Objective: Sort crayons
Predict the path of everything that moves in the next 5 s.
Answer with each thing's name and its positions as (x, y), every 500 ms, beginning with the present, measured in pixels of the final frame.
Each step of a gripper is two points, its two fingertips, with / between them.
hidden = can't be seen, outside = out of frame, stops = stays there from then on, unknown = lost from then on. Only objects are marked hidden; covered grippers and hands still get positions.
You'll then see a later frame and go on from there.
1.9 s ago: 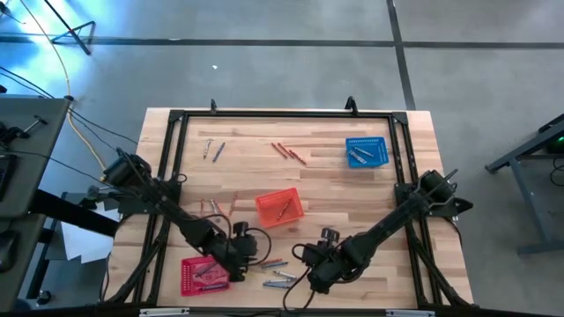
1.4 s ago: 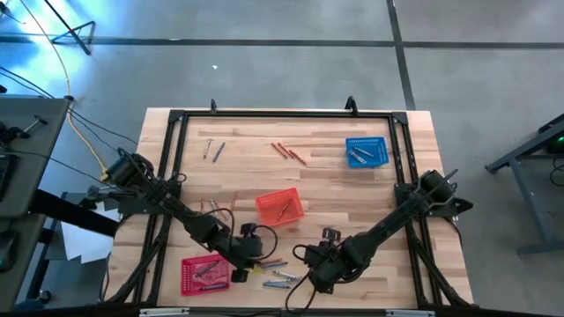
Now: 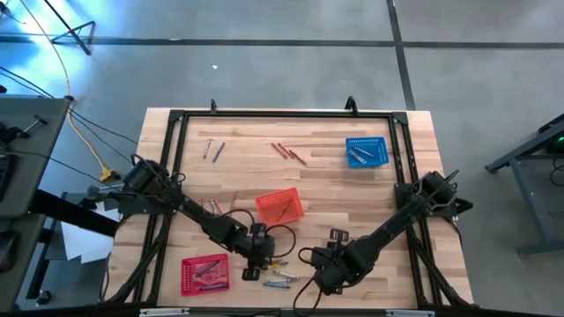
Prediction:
orange crayon: (271, 262) (271, 261) (271, 260) (274, 257) (276, 255) (278, 253) (272, 237) (267, 219) (265, 206) (268, 200) (274, 199)
robot's left gripper: (268, 256)/(267, 262) (268, 255)/(268, 261) (265, 251)/(265, 252) (267, 258)/(267, 258) (273, 262)/(273, 262) (273, 249)/(273, 249) (267, 226)/(267, 226) (270, 209)/(270, 209) (273, 207)/(273, 207) (274, 201)/(274, 201) (276, 203)/(276, 203)
robot's right gripper: (326, 266)/(328, 255) (330, 272)/(332, 262) (331, 274)/(334, 264) (331, 274)/(334, 264) (335, 271)/(337, 261) (337, 265)/(339, 255) (330, 243)/(332, 233) (330, 221)/(333, 212) (331, 211)/(335, 202) stops

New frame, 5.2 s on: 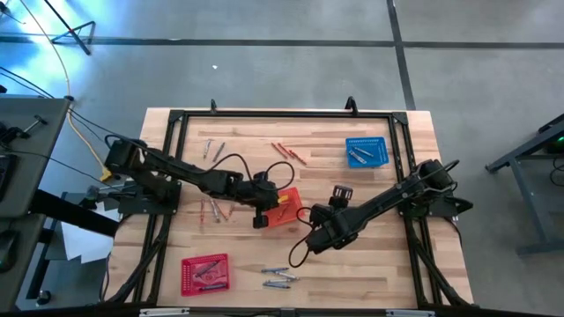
robot's left gripper: (278, 205)/(278, 205) (278, 204)/(279, 207) (276, 193)/(276, 199) (268, 157)/(268, 162) (276, 153)/(276, 158) (277, 147)/(276, 151) (272, 143)/(272, 148) (271, 141)/(271, 146) (276, 144)/(275, 148) stops
robot's right gripper: (331, 211)/(333, 202) (331, 211)/(333, 202) (331, 212)/(334, 202) (332, 212)/(334, 203) (341, 209)/(344, 199) (349, 202)/(353, 193) (358, 196)/(363, 188) (355, 193)/(360, 185) stops

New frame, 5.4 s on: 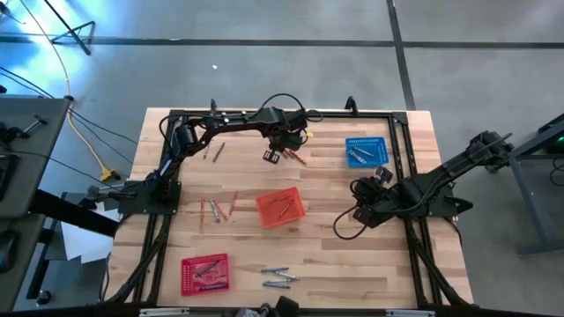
robot's left gripper: (281, 145)/(280, 147) (278, 145)/(277, 148) (272, 144)/(271, 146) (266, 150)/(265, 152) (269, 185)/(268, 187) (270, 213)/(270, 216) (273, 201)/(274, 204) (266, 204)/(267, 208) (265, 203)/(266, 206) stops
robot's right gripper: (353, 195)/(358, 187) (353, 196)/(357, 187) (352, 196)/(356, 188) (347, 197)/(351, 188) (342, 192)/(347, 184) (325, 183)/(328, 175) (305, 165)/(310, 158) (299, 162)/(303, 155) (300, 161)/(304, 155) (301, 161)/(303, 157) (306, 161)/(306, 161)

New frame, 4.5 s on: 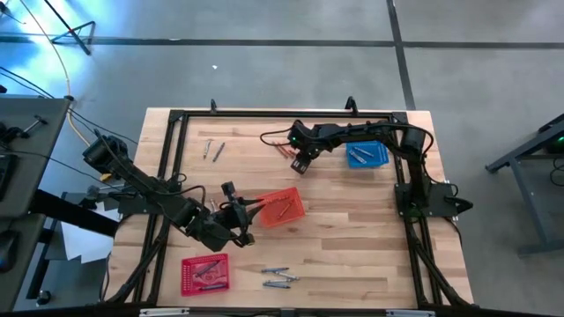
robot's left gripper: (264, 200)/(265, 203) (264, 200)/(265, 203) (263, 196)/(265, 199) (259, 192)/(261, 195) (254, 198)/(256, 201) (250, 199)/(252, 202) (250, 198)/(252, 202) (248, 196)/(250, 199) (246, 192)/(248, 195) stops
robot's right gripper: (301, 161)/(303, 157) (306, 161)/(306, 161) (306, 155)/(306, 155) (298, 193)/(298, 193) (283, 204)/(283, 203) (282, 204)/(283, 203) (284, 204)/(287, 196) (295, 161)/(299, 154) (295, 156)/(299, 151) stops

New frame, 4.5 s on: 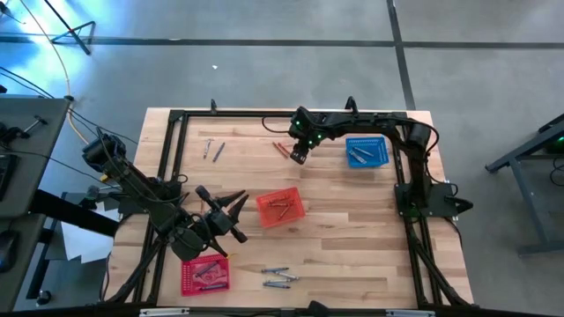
red-orange crayon: (285, 151) (286, 151) (286, 151) (286, 151) (287, 151) (287, 151) (285, 159) (277, 163) (274, 165) stops
orange crayon: (279, 151) (279, 151) (279, 151) (279, 151) (279, 151) (279, 151) (276, 152) (268, 159) (264, 161) stops
robot's left gripper: (246, 191)/(248, 194) (246, 191)/(248, 194) (245, 191)/(248, 194) (245, 191)/(248, 194) (245, 191)/(248, 194) (245, 191)/(248, 194) (245, 191)/(248, 194) (245, 191)/(248, 194) (242, 193)/(245, 196) (241, 197)/(244, 199) (240, 202)/(242, 205)
robot's right gripper: (294, 152)/(297, 147) (293, 154)/(296, 149) (293, 154)/(295, 148) (294, 155)/(297, 149) (296, 152)/(296, 152) (298, 153)/(298, 153) (298, 145)/(298, 145) (284, 150)/(284, 149) (274, 165)/(276, 159) (257, 171)/(258, 169) (254, 167)/(255, 165)

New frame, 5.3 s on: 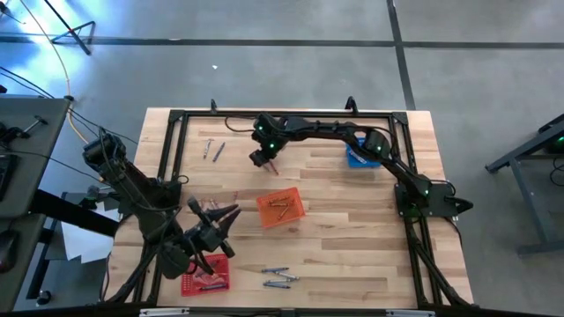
red-orange crayon: (273, 166) (274, 166) (285, 158) (293, 153) (300, 148) (305, 145) (309, 144) stops
orange crayon: (263, 162) (264, 162) hidden hidden hidden hidden (277, 143) stops
robot's left gripper: (238, 206)/(240, 209) (233, 212)/(235, 216) stops
robot's right gripper: (255, 165)/(257, 164) (261, 168)/(263, 167) (264, 167)/(266, 166) (264, 168)/(266, 167) (266, 166)/(266, 166) (266, 154)/(266, 154) (304, 123)/(304, 123) (308, 130)/(312, 124) (308, 138)/(312, 133) (307, 145)/(312, 139) (312, 153)/(316, 149)

